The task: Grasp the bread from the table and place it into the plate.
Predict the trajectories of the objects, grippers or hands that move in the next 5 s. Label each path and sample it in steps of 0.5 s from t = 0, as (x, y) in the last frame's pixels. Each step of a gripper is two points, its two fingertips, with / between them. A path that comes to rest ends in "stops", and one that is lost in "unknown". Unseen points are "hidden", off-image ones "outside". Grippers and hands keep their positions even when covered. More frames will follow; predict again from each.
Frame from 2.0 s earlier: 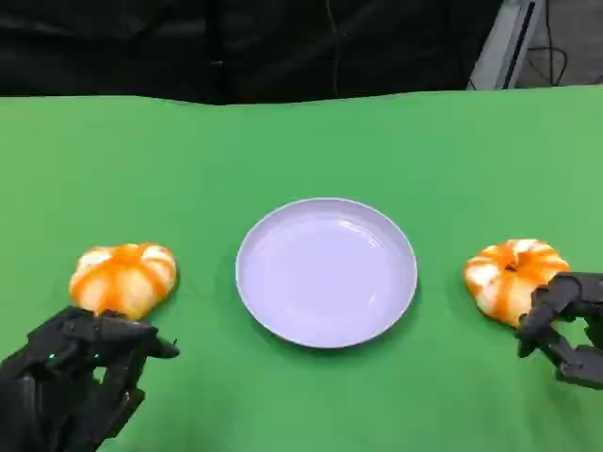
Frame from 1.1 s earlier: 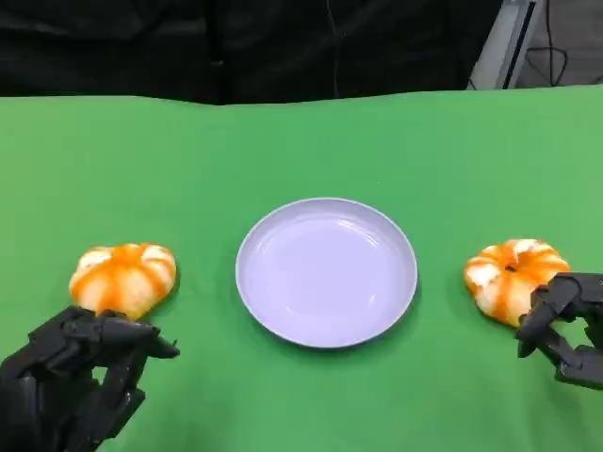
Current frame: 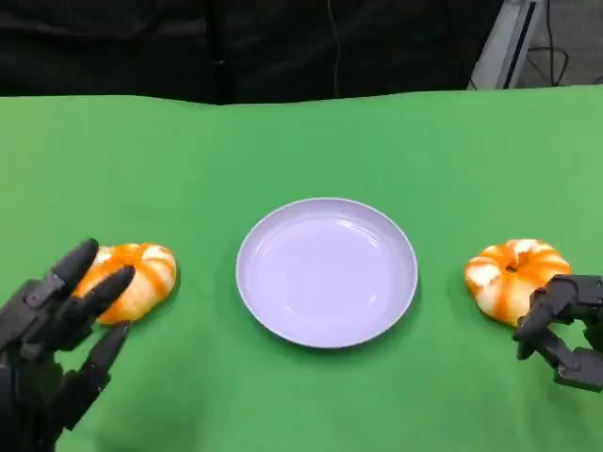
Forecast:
left gripper: (126, 324)/(95, 241) (141, 325)/(93, 221) (142, 341)/(121, 236) (134, 337)/(119, 235) (125, 332)/(117, 234) (133, 327)/(124, 228) (154, 330)/(145, 231) (149, 328)/(143, 234) (144, 327)/(140, 237) (138, 324)/(139, 240) (129, 317)/(139, 246)

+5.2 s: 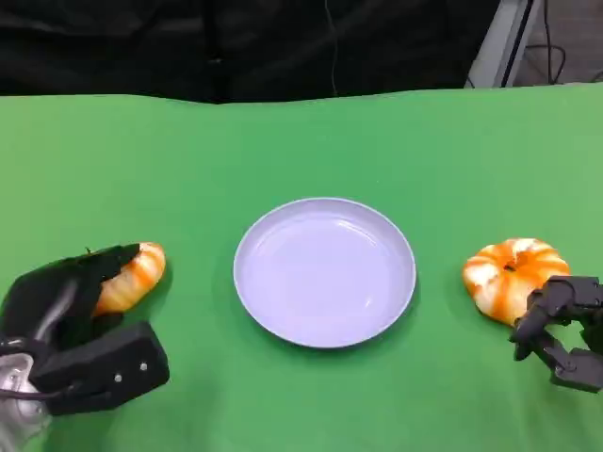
round orange-striped bread: (114, 280) (114, 280) (109, 273) (140, 242) (185, 235) (237, 228) (280, 228) (320, 232) (337, 243) (325, 254) (321, 255)
left gripper: (125, 315)/(139, 248) (121, 315)/(139, 262) (125, 309)/(134, 253) (151, 282)/(162, 224) (187, 279)/(205, 219) (236, 274)/(257, 214) (276, 273)/(301, 214) (312, 277)/(341, 220) (327, 287)/(359, 231) (315, 296)/(348, 240) (311, 296)/(344, 239)
right gripper: (526, 332)/(511, 340) (526, 332)/(511, 340) (525, 332)/(510, 340) (524, 332)/(509, 340) (521, 333)/(506, 340) (520, 334)/(505, 341) (518, 335)/(503, 341) (517, 335)/(501, 342) stops

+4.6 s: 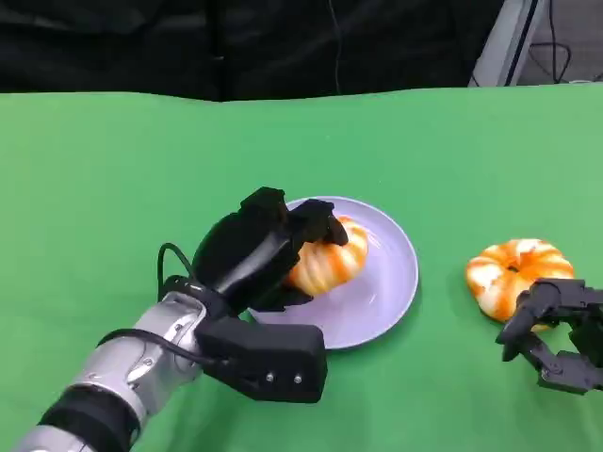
round orange-striped bread: (322, 256) (320, 254) (320, 260) (319, 266) (318, 268) (320, 264) (343, 246) (361, 249) (376, 258) (392, 267) (395, 269)
left gripper: (313, 298)/(346, 241) (310, 296)/(344, 238) (309, 301)/(345, 241) (307, 307)/(347, 243) (307, 310)/(346, 242) (315, 309)/(346, 234) (328, 277)/(347, 201) (318, 268)/(333, 190) (303, 265)/(315, 187) (288, 263)/(297, 183) (259, 263)/(266, 181)

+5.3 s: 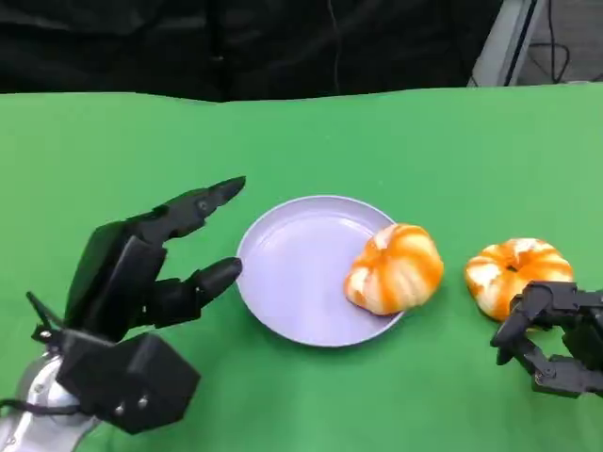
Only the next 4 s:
left gripper: (240, 264)/(245, 179) (212, 275)/(215, 191) (196, 289)/(194, 202) (178, 309)/(171, 225) (169, 320)/(155, 244) (177, 308)/(159, 240) (167, 304)/(154, 244) (148, 294)/(147, 265) (147, 293)/(152, 281)

